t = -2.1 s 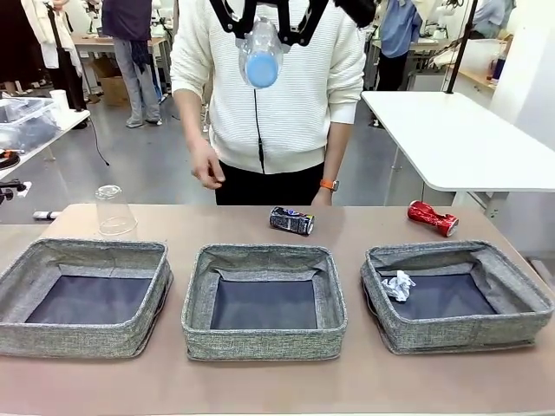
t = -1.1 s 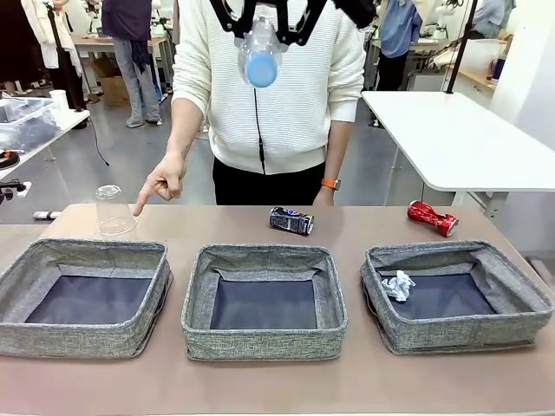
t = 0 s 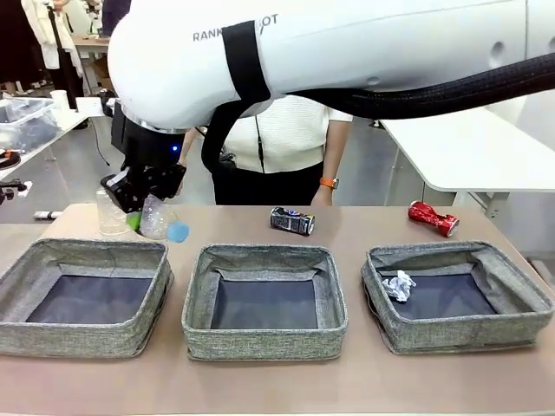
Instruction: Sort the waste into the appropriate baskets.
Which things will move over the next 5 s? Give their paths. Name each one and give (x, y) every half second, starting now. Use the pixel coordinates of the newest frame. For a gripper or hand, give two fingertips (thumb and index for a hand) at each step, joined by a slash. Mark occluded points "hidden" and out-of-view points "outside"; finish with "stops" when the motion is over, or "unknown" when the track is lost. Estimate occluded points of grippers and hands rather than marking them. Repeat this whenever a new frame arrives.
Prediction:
clear plastic bottle with blue cap: (149, 217) (123, 233) (97, 250) (68, 300) (61, 312) stops
hand on the left: (174, 193)/(135, 214) outside outside outside outside (185, 200)/(178, 211) (192, 204)/(186, 214) (200, 208)/(194, 217) (208, 210)/(201, 219) (215, 209)/(209, 219) (221, 209)/(214, 219)
hand on the right: (312, 209)/(318, 220) (312, 209)/(318, 220) (311, 209)/(317, 220) (311, 209)/(317, 220) (302, 208)/(308, 219) (290, 206)/(297, 218) (296, 207)/(302, 219) (301, 208)/(307, 220) (306, 209)/(312, 220) (311, 209)/(317, 220) (318, 206)/(326, 218)
robot's left gripper: outside outside outside outside outside outside/(1, 242) (40, 211)/(52, 256) (43, 217)/(53, 262) (57, 228)/(65, 274) (52, 220)/(62, 266) (52, 216)/(63, 263)
robot's right gripper: (139, 223)/(128, 227) (99, 260)/(91, 266) (103, 246)/(78, 265) (106, 243)/(76, 266) (118, 233)/(82, 255) (197, 228)/(150, 230) (248, 239)/(200, 230) (271, 206)/(232, 171) (418, 205)/(414, 146) (532, 255)/outside (530, 260)/outside

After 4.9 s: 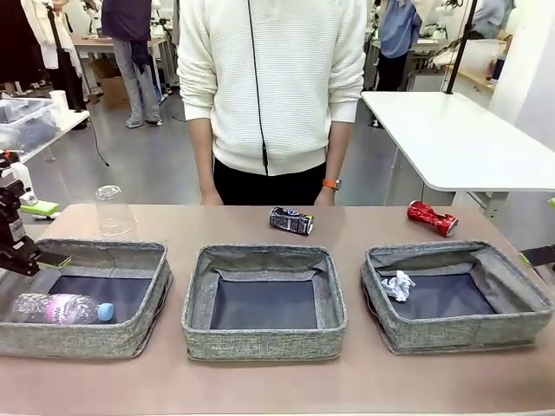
hand on the left: (221, 209)/(214, 219) (219, 209)/(213, 219) (218, 208)/(211, 219) (216, 208)/(209, 219) (214, 208)/(207, 219) (213, 208)/(206, 219) stops
hand on the right: (315, 209)/(321, 220) (333, 196)/(344, 208) (351, 183)/(368, 196) (369, 175)/(392, 189) (379, 174)/(408, 189) stops
robot's right gripper: (529, 260)/outside (532, 260)/outside (532, 260)/outside (532, 260)/outside (532, 260)/outside (495, 253)/(489, 221) (494, 214)/(465, 205) (486, 200)/(455, 200) (466, 198)/(443, 205) (448, 210)/(428, 216) (437, 217)/(418, 222)

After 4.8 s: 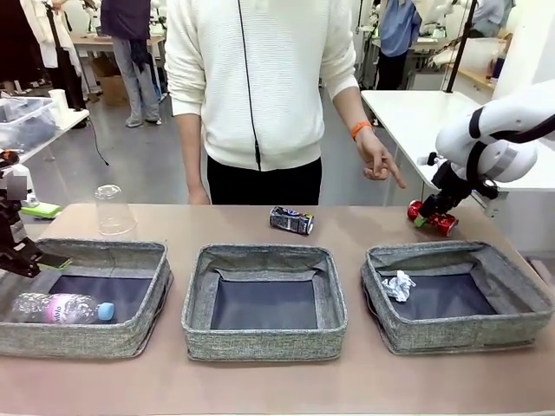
crushed red can: (433, 218) (433, 218) (436, 215) (441, 211) (447, 203) (470, 180) (465, 188) (405, 144) (328, 121) (277, 82) (259, 50)
hand on the left: (209, 208)/(202, 219) (210, 208)/(203, 219) (210, 208)/(203, 219) (210, 208)/(203, 219) (209, 208)/(202, 219) (200, 209)/(193, 220) (186, 208)/(179, 219) (187, 207)/(180, 219) (198, 208)/(191, 219) (213, 207)/(207, 219) (217, 207)/(210, 218)
hand on the right: (376, 172)/(404, 187) (376, 173)/(403, 188) (376, 173)/(403, 188) (376, 173)/(404, 188) (364, 179)/(388, 193) (309, 206)/(317, 215) (292, 207)/(299, 218) (291, 207)/(298, 218) (296, 209)/(303, 219) (307, 208)/(313, 219) (310, 208)/(316, 219)
robot's right gripper: (438, 217)/(419, 222) (431, 220)/(425, 221) (428, 222)/(428, 222) (428, 224)/(428, 224) (427, 217)/(427, 217) (451, 196)/(451, 196) (455, 206)/(455, 206) (405, 167)/(405, 167) (328, 146)/(328, 146) (286, 115)/(286, 115) (272, 86)/(272, 86)

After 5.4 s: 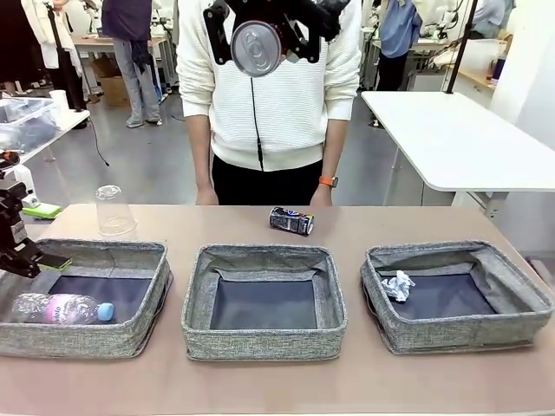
crushed red can: (258, 48) (258, 48) (258, 48) (258, 48) (263, 76) (271, 112) (278, 148) (294, 213) (302, 253) (298, 251) (294, 264)
hand on the right: (310, 208)/(317, 219) (310, 208)/(317, 219) (286, 185)/(287, 198) (262, 162)/(257, 178) (255, 162)/(256, 181) (253, 168)/(262, 190) (250, 174)/(268, 200) (251, 176)/(271, 203) (253, 177)/(273, 204) (253, 177)/(273, 205) (260, 182)/(279, 208)
robot's right gripper: (271, 87)/(271, 87) (271, 87)/(271, 87) (271, 87)/(271, 87) (271, 87)/(271, 87) (271, 87)/(271, 87) (271, 87)/(271, 87) (273, 152)/(273, 152) (299, 260)/(299, 260) (293, 266)/(291, 265) (300, 263)/(281, 261) (311, 260)/(271, 257)

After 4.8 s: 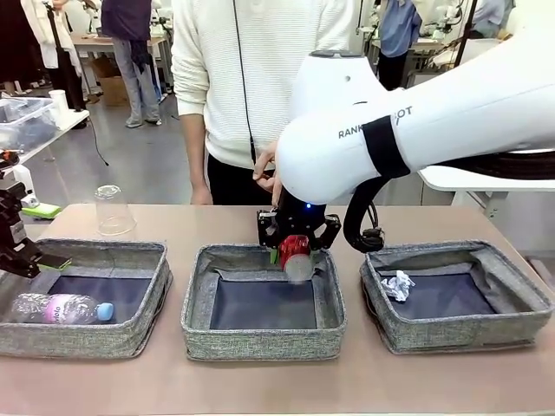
crushed red can: (295, 258) (293, 274) (291, 289) (290, 304) stops
hand on the left: (212, 207)/(205, 218) (204, 207)/(197, 219) (197, 208)/(190, 219) (189, 208)/(182, 219) (190, 208)/(183, 219) (199, 208)/(192, 219) (212, 207)/(205, 219) (201, 194)/(187, 204) (175, 170)/(147, 178) (167, 178)/(136, 186) (167, 178)/(136, 186)
hand on the right: (254, 179)/(275, 206) (269, 188)/(285, 209) (284, 196)/(295, 213) (299, 205)/(304, 216) (287, 208)/(294, 218) (291, 208)/(298, 219) (302, 208)/(309, 220) (306, 209)/(312, 220) stops
robot's right gripper: (311, 260)/(271, 257) (315, 259)/(268, 255) (302, 230)/(258, 206) (449, 193)/(446, 121) (474, 219)/(485, 157) (472, 215)/(481, 152) stops

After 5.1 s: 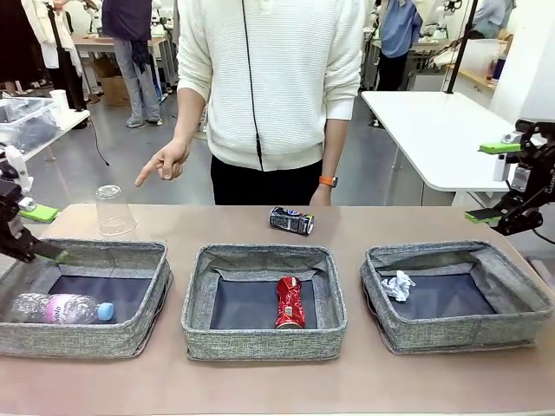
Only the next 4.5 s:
clear plastic cup: (114, 211) (114, 211) (114, 211) (114, 211) (114, 211) (114, 211) (114, 211) (117, 213) (127, 218) (127, 218)
robot's left gripper: (50, 220)/(61, 256) (25, 167)/(28, 172) (25, 152)/(26, 157) (36, 159)/(36, 139) (44, 187)/(42, 171) (56, 209)/(58, 192) (82, 216)/(86, 200) (100, 229)/(107, 214) (120, 229)/(129, 213) (126, 224)/(134, 211)

